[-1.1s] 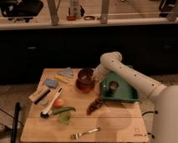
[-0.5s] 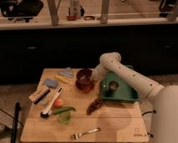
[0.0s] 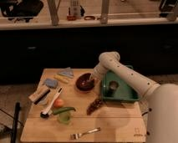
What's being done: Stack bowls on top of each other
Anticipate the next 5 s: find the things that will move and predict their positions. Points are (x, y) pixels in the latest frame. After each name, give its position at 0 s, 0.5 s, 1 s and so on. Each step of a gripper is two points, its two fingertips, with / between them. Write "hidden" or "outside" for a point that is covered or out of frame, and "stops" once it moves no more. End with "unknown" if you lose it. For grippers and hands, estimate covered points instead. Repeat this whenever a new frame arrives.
robot's right gripper: (99, 87)/(85, 79) (99, 87)/(84, 79) (99, 86)/(84, 78) (99, 85)/(85, 77) (99, 85)/(85, 76) stops

